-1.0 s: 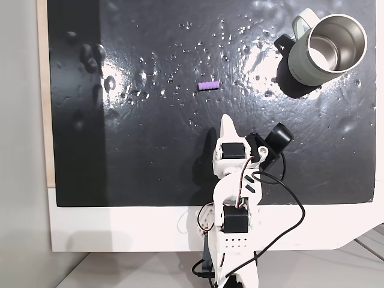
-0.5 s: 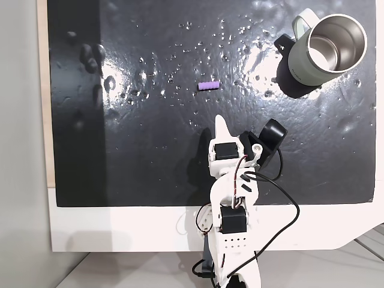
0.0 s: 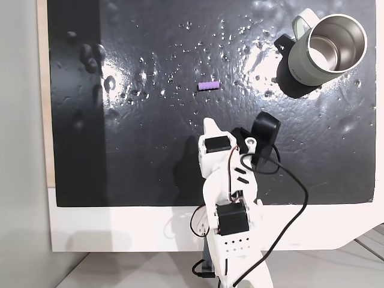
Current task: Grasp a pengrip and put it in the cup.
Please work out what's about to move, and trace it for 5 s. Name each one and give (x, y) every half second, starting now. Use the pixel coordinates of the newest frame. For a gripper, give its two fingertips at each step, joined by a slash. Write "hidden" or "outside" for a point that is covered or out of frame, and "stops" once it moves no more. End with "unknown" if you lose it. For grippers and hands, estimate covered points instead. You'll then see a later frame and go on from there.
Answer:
purple pen grip: (209, 86) (209, 86) (209, 86) (209, 88) (208, 91) (211, 92) (219, 91) (263, 88) (308, 67) (332, 56) (344, 50)
gripper: (211, 117)/(211, 117) (211, 100)/(211, 81) (219, 95)/(219, 74) (218, 95)/(217, 73) (217, 93)/(217, 77) (215, 92)/(215, 91) (226, 89)/(226, 88) (277, 87)/(277, 86) (327, 63)/(327, 62) (355, 50)/(356, 49) (360, 49)/(376, 14)

